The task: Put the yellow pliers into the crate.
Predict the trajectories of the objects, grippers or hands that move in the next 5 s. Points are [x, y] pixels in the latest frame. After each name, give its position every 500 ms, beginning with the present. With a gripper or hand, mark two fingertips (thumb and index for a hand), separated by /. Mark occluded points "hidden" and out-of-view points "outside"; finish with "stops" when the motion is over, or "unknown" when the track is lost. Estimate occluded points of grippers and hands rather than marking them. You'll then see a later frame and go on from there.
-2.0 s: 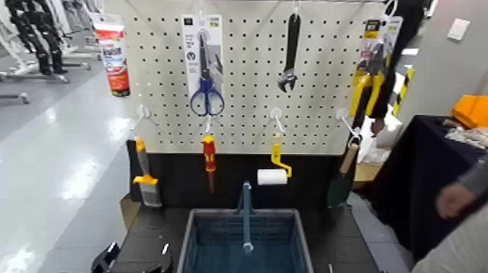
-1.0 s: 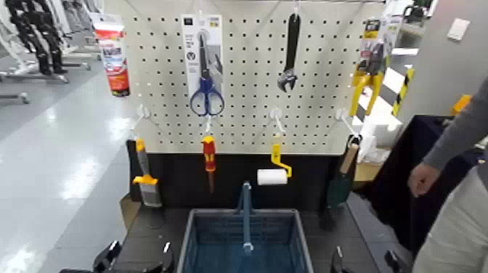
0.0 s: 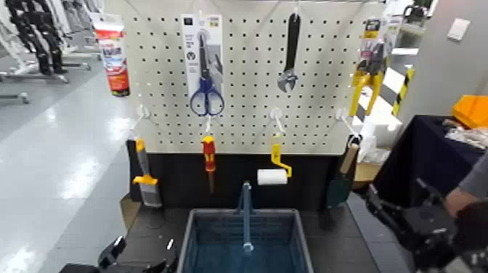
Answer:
yellow pliers in card packaging: [372, 63] [372, 63] [372, 63] [372, 63] [372, 63] [372, 63] [372, 63] [372, 63] [370, 59] [369, 54] [376, 42]
left gripper: [122, 239]/[172, 242] [124, 233]/[174, 237] [126, 229]/[176, 233] [128, 226]/[178, 230] [131, 223]/[180, 228] [132, 221]/[181, 226] [134, 218]/[182, 225] stops
right gripper: [371, 187]/[419, 181] [383, 153]/[428, 142] [391, 123]/[432, 108] [392, 102]/[425, 84] [385, 88]/[414, 67] [379, 83]/[405, 62] [372, 80]/[396, 60] [368, 78]/[390, 59] [365, 72]/[380, 60] [364, 65]/[373, 59] [365, 50]/[374, 45]
hand (grey sleeve) on the right: [454, 215]/[448, 211] [459, 222]/[451, 219] [462, 225]/[454, 226] [461, 227]/[454, 230] [462, 230]/[454, 232] [462, 231]/[455, 233] [463, 233]/[455, 234] [462, 234]/[455, 235] [463, 233]/[456, 235] [464, 232]/[457, 234] [466, 227]/[459, 230]

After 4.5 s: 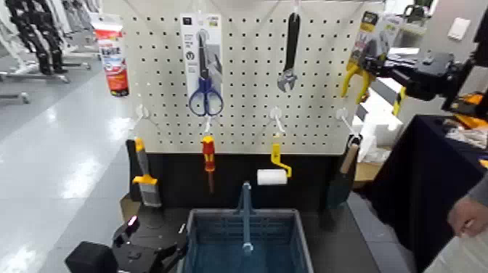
yellow pliers in card packaging: [369, 54] [376, 42] [377, 32] [377, 40] [374, 55] [363, 96] [349, 138] [323, 176] [307, 203] [293, 220] [286, 223]
right gripper: [364, 65]/[373, 59] [365, 50]/[374, 45] [369, 42]/[378, 37] [367, 51]/[376, 46] [363, 67]/[372, 61] [353, 105]/[361, 100] [340, 145]/[348, 141] [317, 183]/[325, 178] [301, 208]/[309, 202] [287, 222]/[294, 217] [281, 226]/[288, 221]
hand (grey sleeve) on the right: [464, 232]/[457, 234] [466, 227]/[459, 230] [461, 219]/[453, 218] outside outside outside outside [470, 169]/[460, 174] [467, 207]/[456, 210] [446, 224]/[435, 228] [438, 201]/[426, 205]
passer-by's left hand (black sleeve): outside [373, 139]/[367, 146] [413, 142]/[405, 148] [431, 139]/[421, 145] [445, 137]/[434, 142] outside outside outside outside outside outside

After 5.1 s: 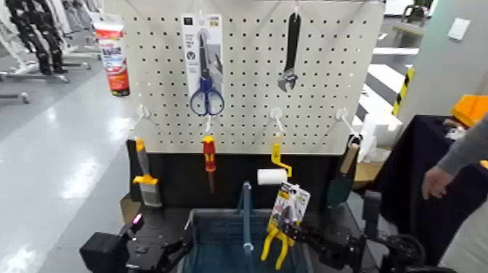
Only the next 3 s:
yellow pliers in card packaging: [285, 223] [281, 228] [278, 243] [291, 245] stops
left gripper: [140, 216]/[188, 222] [140, 215]/[189, 221] [140, 215]/[188, 221] [140, 215]/[188, 221] [137, 214]/[187, 220] [124, 224]/[175, 226] [122, 239]/[175, 239]
right gripper: [280, 226]/[287, 221] [278, 231]/[285, 226] [278, 237]/[293, 224] [284, 241]/[308, 216] [310, 210]/[344, 194] [336, 230]/[385, 229] [329, 251]/[383, 252]
hand (grey sleeve) on the right: [438, 195]/[425, 198] [467, 211]/[454, 214] [465, 215]/[453, 216] [438, 233]/[423, 233] [442, 236]/[429, 239] [384, 222]/[374, 216] [314, 233]/[306, 220]

